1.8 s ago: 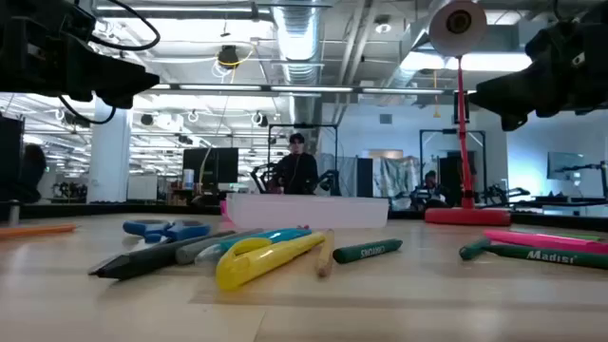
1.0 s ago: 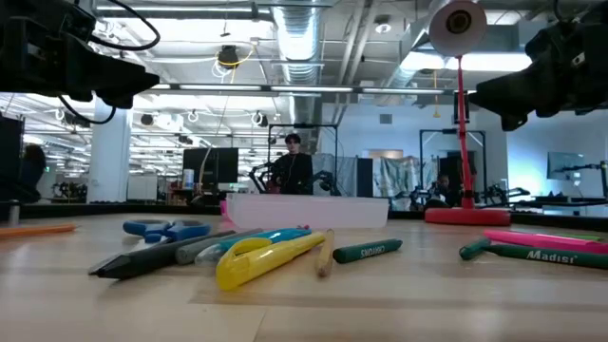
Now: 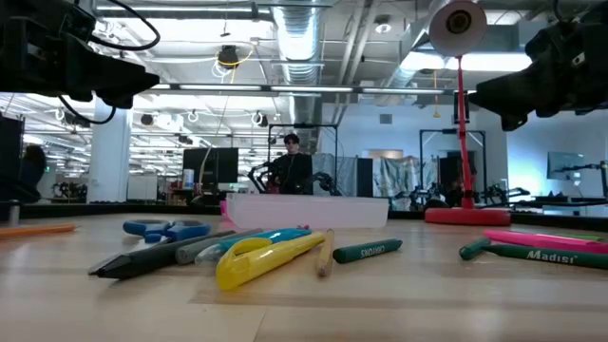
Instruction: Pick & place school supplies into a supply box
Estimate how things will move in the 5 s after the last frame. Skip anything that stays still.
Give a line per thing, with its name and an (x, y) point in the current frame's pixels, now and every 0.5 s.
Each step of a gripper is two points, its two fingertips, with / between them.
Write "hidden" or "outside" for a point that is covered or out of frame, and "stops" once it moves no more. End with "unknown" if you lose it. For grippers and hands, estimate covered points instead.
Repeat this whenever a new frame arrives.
robot's left gripper: (157, 81)/(144, 74) (160, 77)/(150, 81) (153, 73)/(138, 67) (152, 71)/(136, 57) (147, 92)/(130, 72) outside outside (223, 22)/(221, 7) (135, 84)/(128, 70) outside outside/(2, 193)
robot's right gripper: (476, 92)/(469, 100) (476, 92)/(469, 100) (476, 92)/(469, 100) (476, 86)/(469, 97) (473, 93)/(467, 104) (487, 22)/(477, 35) outside outside outside/(402, 4) (391, 20)/(384, 27) (389, 29)/(383, 36)

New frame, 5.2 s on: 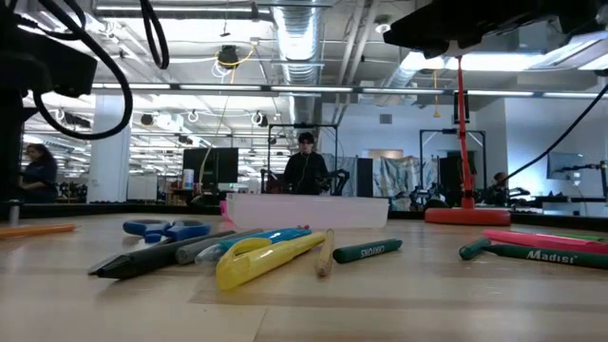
orange paintbrush: (27, 231) (22, 231) (12, 230) (7, 229) (32, 233) (38, 234) (93, 204) (148, 174) (206, 163) (269, 180) (280, 193)
translucent plastic supply box: (306, 211) (306, 211) (306, 211) (306, 211) (306, 211) (306, 211) (306, 211) (306, 211) (306, 211) (306, 211) (283, 211)
robot's left gripper: outside outside outside outside outside outside outside (60, 190)/(60, 191) (254, 155)/(254, 155) (300, 165)/(300, 165) (273, 198)/(273, 198)
robot's right gripper: (390, 31)/(383, 38) (390, 31)/(383, 38) (391, 33)/(384, 40) (392, 39)/(386, 45) (392, 38)/(386, 45) (392, 38)/(385, 45) (392, 38)/(385, 45) (392, 38)/(385, 45) (392, 40)/(386, 46) (398, 57)/(391, 63) (398, 57)/(391, 63)

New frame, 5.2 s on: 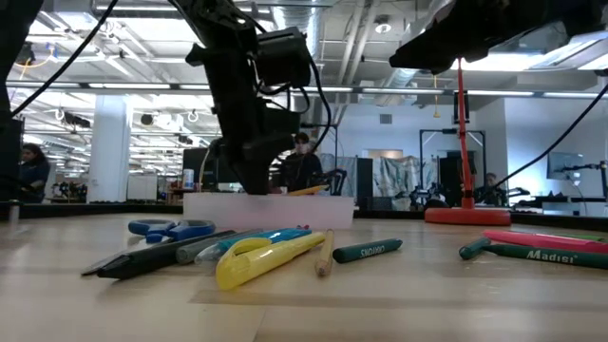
green crayon: (475, 248) (475, 248) (475, 248) (472, 248) (468, 247) (463, 247) (445, 244) (434, 239) (432, 225) (405, 197) (306, 155)
green crayon: (367, 251) (367, 251) (367, 251) (367, 251) (367, 251) (367, 251) (361, 251) (354, 250) stops
robot's left gripper: (262, 204)/(263, 204) (262, 201)/(266, 204) (268, 145)/(267, 149) (210, 102)/(207, 110) (194, 90)/(192, 96) (194, 88)/(193, 94) (193, 88)/(193, 94) (189, 91)/(188, 96) (182, 94)/(180, 100) (160, 94)/(158, 101) (130, 142)/(129, 151)
robot's right gripper: (396, 57)/(390, 63) (399, 71)/(394, 76) (459, 143)/(443, 143) (475, 227)/(453, 220) (488, 231)/(462, 224) (483, 257)/(457, 247) (468, 260)/(464, 258) (454, 256)/(453, 255) (455, 231)/(454, 231) (408, 197)/(408, 197) (315, 157)/(315, 157)

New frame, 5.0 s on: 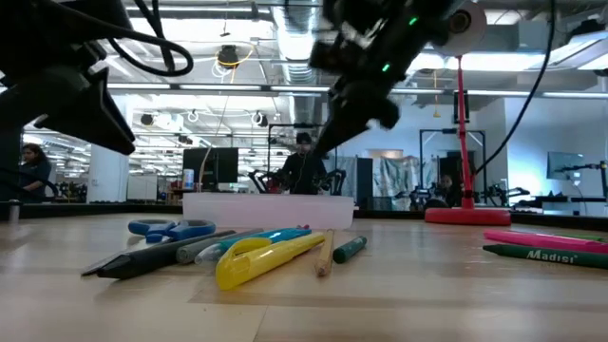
green crayon: (306, 155) (288, 193) hidden hidden hidden hidden hidden hidden hidden hidden hidden
black pen: (161, 256) (161, 256) (161, 256) (161, 256) (161, 256) (161, 256) (161, 256) (161, 256) (161, 256) (171, 256) (177, 256)
robot's left gripper: (130, 142)/(129, 151) (120, 137)/(117, 147) (114, 144)/(108, 155) (151, 158)/(139, 170) (178, 188)/(165, 199) (169, 201)/(151, 211) (175, 201)/(152, 213) (187, 207)/(163, 217) (192, 210)/(166, 220) (197, 235)/(171, 246) (173, 242)/(146, 252)
robot's right gripper: (315, 157)/(315, 157) (304, 190)/(304, 189) (309, 187)/(308, 182) (306, 137)/(301, 133) (344, 120)/(335, 116) (365, 103)/(355, 97) (398, 92)/(389, 84) (429, 61)/(418, 53) (463, 38)/(452, 31) (471, 31)/(459, 25) (447, 47)/(440, 40)

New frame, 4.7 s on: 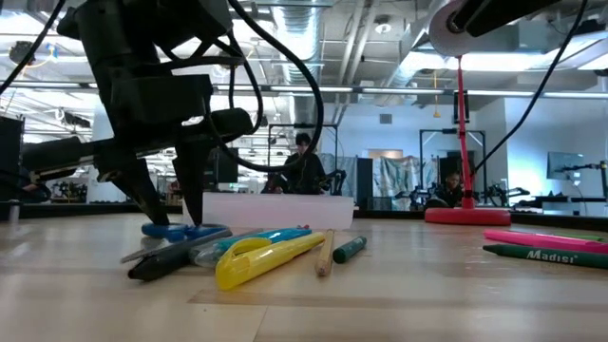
blue-handled scissors: (179, 238) (144, 238) (105, 240) (65, 242) (50, 242) (50, 243) (50, 243) (68, 241) (73, 239) (63, 237) (48, 230)
black pen: (177, 256) (177, 256) (177, 256) (177, 256) (177, 256) (177, 256) (177, 256) (190, 256) (198, 256) stops
robot's left gripper: (192, 238)/(167, 248) (156, 243)/(128, 254) (94, 243)/(60, 257) (82, 226)/(43, 240) (103, 220)/(60, 237) (110, 225)/(55, 243) (104, 235)/(48, 247) (81, 244)/(49, 248) (58, 240)/(32, 245) (50, 239)/(26, 243) (30, 220)/(7, 223)
robot's right gripper: (464, 35)/(454, 28) (443, 50)/(437, 42) stops

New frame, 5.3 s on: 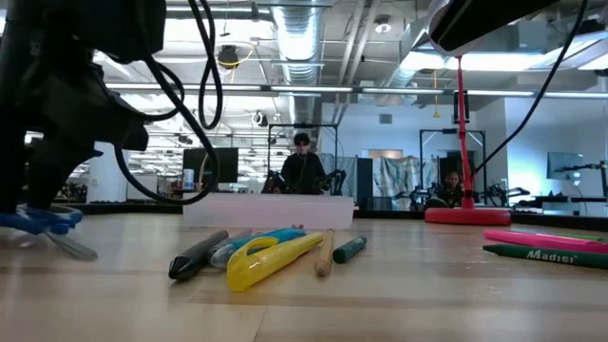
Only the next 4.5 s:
blue-handled scissors: (40, 226) (84, 140) (242, 86) (251, 142) (257, 179) (261, 200) hidden hidden hidden hidden
robot's left gripper: (21, 218)/(1, 221) (68, 157)/(53, 157) (204, 123)/(204, 122) (221, 178)/(225, 178) (217, 186)/(221, 187) (218, 186)/(225, 189) (228, 144)/(229, 151) (225, 80)/(226, 86) (221, 73)/(221, 79) (223, 70)/(225, 75)
robot's right gripper: (443, 47)/(436, 41) (444, 48)/(436, 42) (444, 49)/(437, 42) (456, 75)/(448, 66) (462, 96)/(454, 86) (461, 96)/(453, 85) (489, 131)/(487, 122) (606, 169)/(606, 163) outside outside

